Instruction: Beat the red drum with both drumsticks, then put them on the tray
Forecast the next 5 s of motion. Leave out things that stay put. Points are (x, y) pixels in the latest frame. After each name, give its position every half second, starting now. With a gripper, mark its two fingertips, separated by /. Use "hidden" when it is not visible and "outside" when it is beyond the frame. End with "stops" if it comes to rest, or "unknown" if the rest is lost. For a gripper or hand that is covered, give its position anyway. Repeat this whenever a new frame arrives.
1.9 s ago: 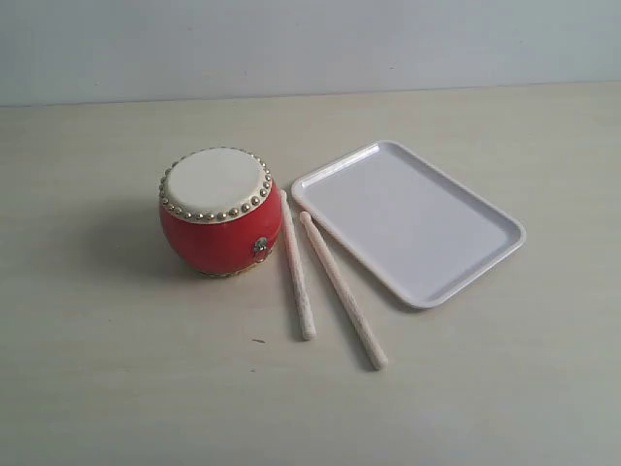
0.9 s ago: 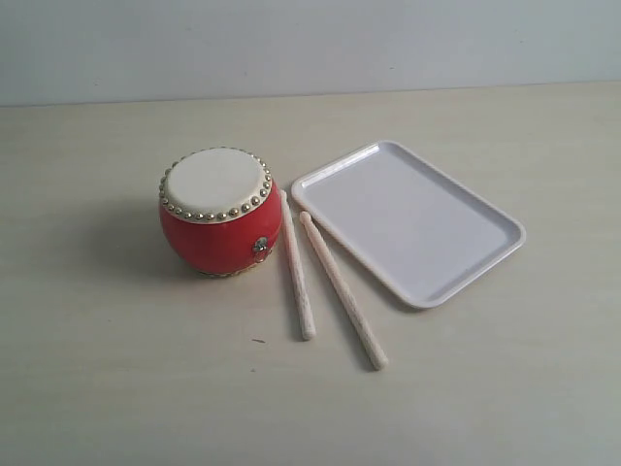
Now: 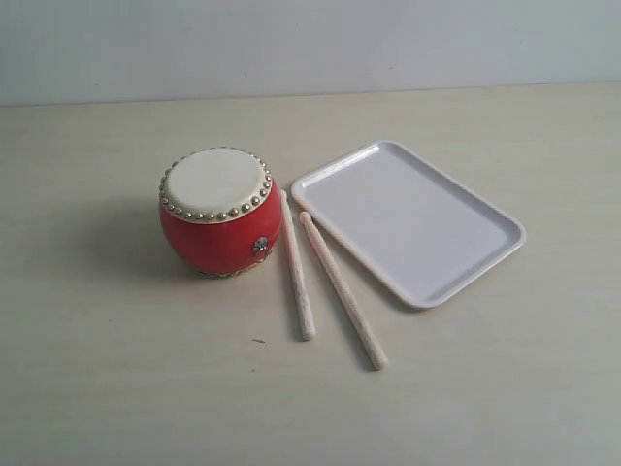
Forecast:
wooden drumstick: (296, 264) (296, 264) (296, 264) (296, 264) (296, 264) (296, 264) (296, 264) (296, 264) (296, 265) (295, 266) (311, 242)
red drum: (220, 212) (220, 212) (220, 212) (220, 212) (220, 212) (220, 212) (220, 212) (220, 212) (218, 213) (212, 215) (209, 217)
robot's right gripper: outside outside outside (372, 230)/(372, 230) (291, 271)/(292, 271) (294, 308)/(315, 298) (289, 301)/(322, 287) (280, 301)/(316, 288) (286, 314)/(321, 302) (299, 313)/(316, 308) (297, 297)/(313, 292)

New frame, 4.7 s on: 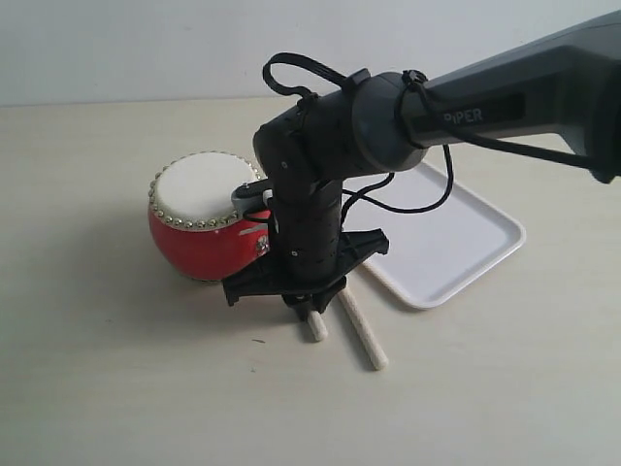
wooden drumstick: (295, 267) (322, 226) (349, 184) (384, 154) (408, 137) (399, 118) (405, 107) (451, 106) (472, 103) (483, 107) (498, 116)
robot's left gripper: outside outside outside outside outside outside outside outside outside (206, 281)/(251, 266) (296, 262)/(345, 251)
robot's right gripper: (301, 314)/(317, 309) (299, 283)/(316, 278) (337, 237)/(355, 231) (412, 237)/(431, 229) (427, 234)/(446, 225) (411, 189)/(430, 178) (402, 174)/(421, 163) (461, 164)/(481, 153) (473, 164)/(493, 153) (482, 166)/(503, 153) (511, 182)/(531, 168)

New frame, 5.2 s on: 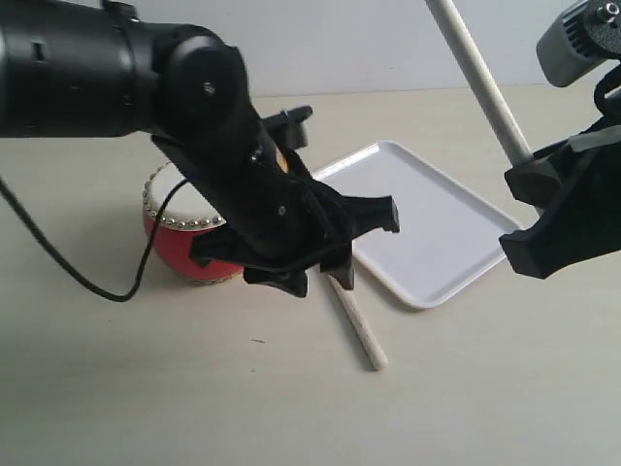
wooden drumstick: (504, 119) (506, 121) (529, 109) (545, 101) (547, 103) (548, 104) (547, 103) (546, 103) (544, 99) (549, 75) (534, 57)
wooden drumstick: (343, 290) (343, 290) (343, 290) (341, 291) (336, 293) (330, 294) (332, 294) (336, 293) (332, 274) (311, 187) (241, 75)
robot's left gripper: (309, 289)/(358, 281) (322, 308)/(388, 296) (328, 341)/(390, 322) (326, 344)/(382, 325) (332, 341)/(378, 327) (323, 332)/(369, 320) (331, 319)/(374, 301) (336, 324)/(367, 313) (337, 326)/(354, 321) (334, 233)/(353, 228) (224, 113)/(246, 112)
robot's right gripper: (512, 183)/(533, 169) (515, 185)/(535, 171) (538, 168)/(559, 154) (547, 165)/(568, 151) (549, 168)/(571, 154) (550, 168)/(571, 154) (550, 168)/(571, 154) (548, 167)/(570, 153) (548, 166)/(570, 152) (543, 159)/(564, 145) (557, 91)/(580, 77)

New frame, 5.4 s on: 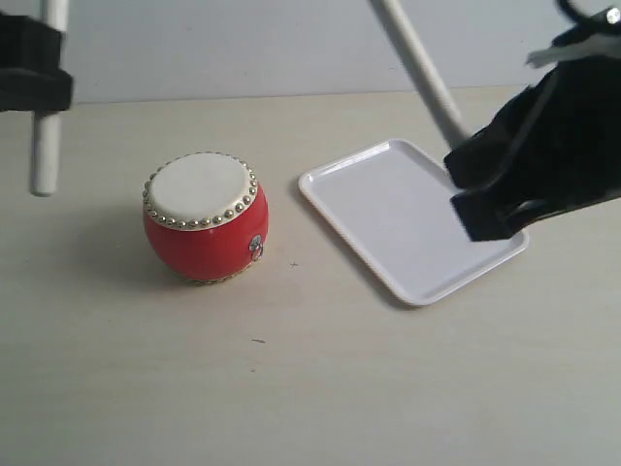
wooden drumstick: (439, 100) (345, 155) (296, 169) (298, 165) (299, 148) (300, 211) (293, 193) (283, 178) (276, 191) (283, 205) (295, 161)
wooden drumstick: (53, 44) hidden hidden (2, 121) hidden (2, 225) (16, 237) (28, 245) (28, 243) (32, 247) (53, 262)
robot's left gripper: (38, 89)/(62, 89) outside outside outside outside outside outside (2, 297)/(20, 301) stops
robot's right gripper: (455, 171)/(475, 156) (391, 243)/(408, 229) (347, 247)/(363, 233) (345, 244)/(362, 231) (343, 228)/(360, 215) (344, 269)/(359, 255) (311, 264)/(325, 252) (319, 208)/(334, 195) (314, 230)/(328, 217) (314, 234)/(329, 221) (319, 278)/(332, 266)

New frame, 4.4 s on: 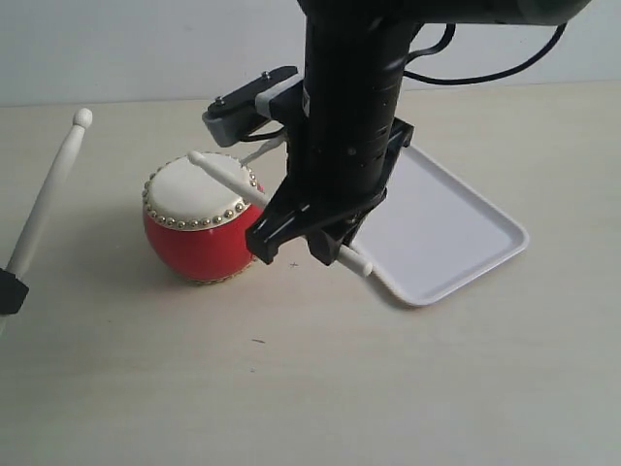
wooden drumstick: (280, 214) (293, 169) (305, 125) (301, 189) (298, 252) (306, 157) (296, 169) (283, 135) (306, 73) (298, 236) (283, 147)
wooden drumstick: (28, 244) (49, 259) (70, 275) (60, 243) (50, 212) (60, 216) (73, 222) (67, 212) (109, 312) (45, 211) (37, 228)
robot's left gripper: (2, 296)/(20, 300) (2, 296)/(20, 300) (37, 316)/(53, 323) (55, 320)/(69, 328) (8, 267)/(24, 276) (64, 297)/(78, 305) (46, 277)/(60, 285) (27, 263)/(42, 271) (83, 359)/(96, 365) (28, 276)/(43, 284) (19, 296)/(35, 304)
robot's right gripper: (320, 256)/(333, 243) (327, 299)/(341, 287) (348, 188)/(363, 176) (368, 212)/(382, 201) (332, 304)/(346, 295) (359, 192)/(374, 181) (336, 236)/(351, 226) (322, 269)/(336, 260) (324, 155)/(342, 146) (329, 295)/(344, 286) (314, 235)/(330, 226)

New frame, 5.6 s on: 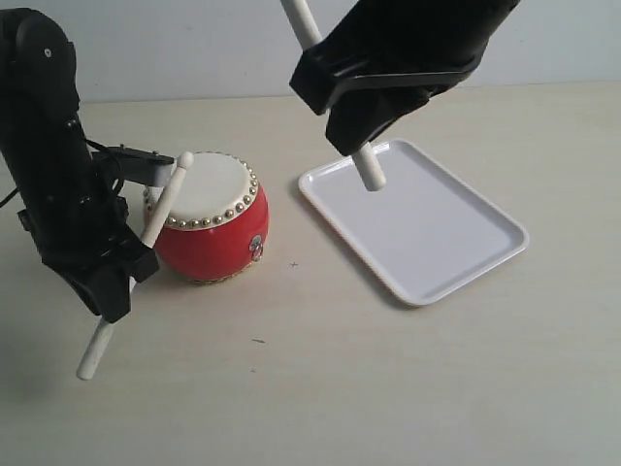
wooden drumstick: (323, 66) (435, 179) (428, 176) (431, 175) (442, 176) (445, 183) (445, 193) stops
wooden drumstick: (135, 266) (91, 253) (42, 241) (10, 232) (13, 233) (15, 233) (15, 231) (43, 245) (99, 272) (130, 275) (129, 275)
robot's left gripper: (108, 313)/(121, 320) (77, 315)/(91, 322) (14, 302)/(31, 312) (3, 310)/(20, 320) (8, 312)/(25, 321) (11, 312)/(28, 321) (11, 312)/(28, 321) (49, 305)/(65, 313) (139, 321)/(150, 323) (167, 350)/(174, 354) (164, 349)/(172, 354)
robot's right gripper: (336, 143)/(353, 133) (464, 244)/(477, 236) (436, 219)/(446, 211) (457, 224)/(467, 217) (475, 222)/(485, 214) (479, 235)/(489, 227) (476, 238)/(492, 226) (428, 152)/(456, 142) (308, 201)/(332, 199) (205, 248)/(236, 224) (114, 290)/(151, 256)

